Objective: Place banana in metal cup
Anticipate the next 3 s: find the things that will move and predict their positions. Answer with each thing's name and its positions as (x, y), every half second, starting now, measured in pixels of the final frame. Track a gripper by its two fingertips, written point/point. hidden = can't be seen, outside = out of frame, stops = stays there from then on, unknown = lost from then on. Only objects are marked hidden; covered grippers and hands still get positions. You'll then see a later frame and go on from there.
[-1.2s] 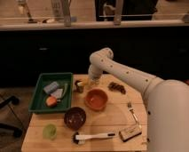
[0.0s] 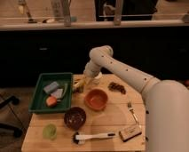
yellow banana: (79, 84) (76, 83) (74, 82) (74, 81) (75, 81) (75, 82) (76, 83)
robot gripper: (77, 81)/(84, 86) (72, 81)/(79, 84) (69, 81)/(76, 84) (69, 81)/(76, 83) (70, 80)/(77, 83) (70, 82)/(78, 83) (70, 84)/(79, 84)

